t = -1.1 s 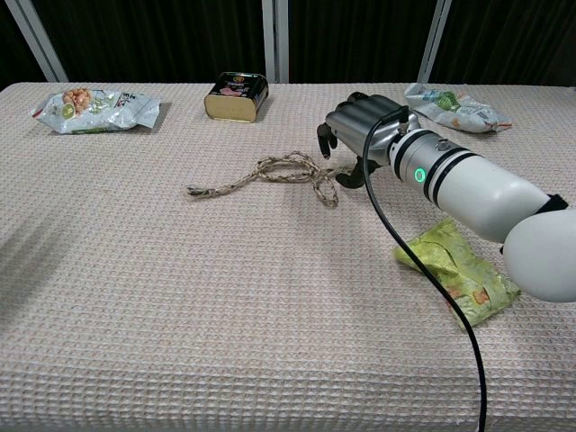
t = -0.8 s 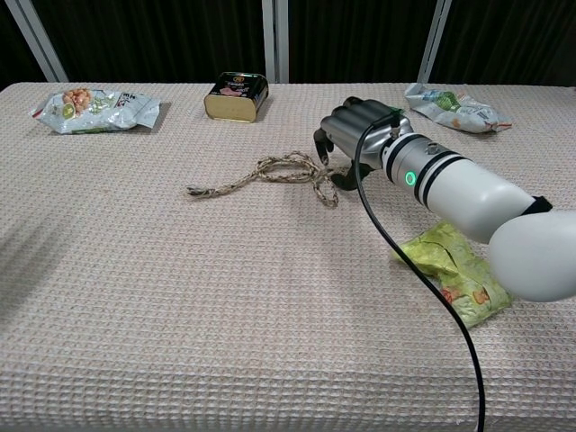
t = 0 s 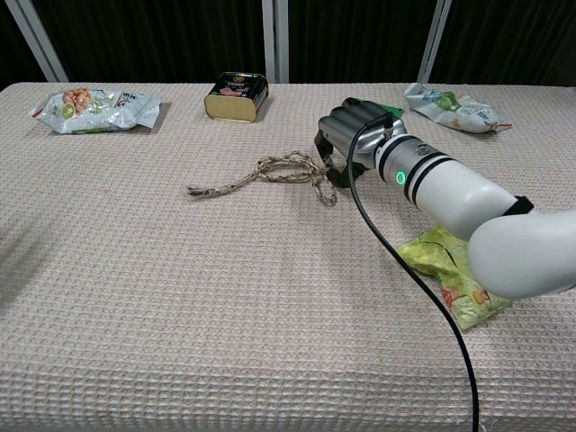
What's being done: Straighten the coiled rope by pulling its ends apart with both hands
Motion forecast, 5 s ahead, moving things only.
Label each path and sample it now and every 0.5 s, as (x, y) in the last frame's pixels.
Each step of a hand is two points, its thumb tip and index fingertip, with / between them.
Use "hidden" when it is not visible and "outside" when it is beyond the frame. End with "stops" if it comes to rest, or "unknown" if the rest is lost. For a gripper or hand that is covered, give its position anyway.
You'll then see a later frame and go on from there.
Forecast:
beige braided rope: (284, 175) (295, 165) (313, 160) (315, 160) (315, 161) (313, 161) (296, 163) (291, 163) (293, 169) (296, 197) (296, 197)
left robot hand: outside (55, 162)/(77, 108) (211, 185)/(221, 150) (235, 196)/(238, 178) (234, 193)/(233, 183) (221, 181)/(220, 173) (95, 157)/(94, 149) (39, 159)/(37, 151) (17, 168)/(20, 159) (13, 174)/(29, 158) outside
right robot hand: (329, 174)/(328, 166) (380, 121)/(380, 110) (437, 101)/(438, 93) (442, 104)/(445, 96) (443, 109)/(445, 101) (453, 106)/(455, 98) (532, 96)/(534, 87) outside outside (574, 166)/(563, 143) outside

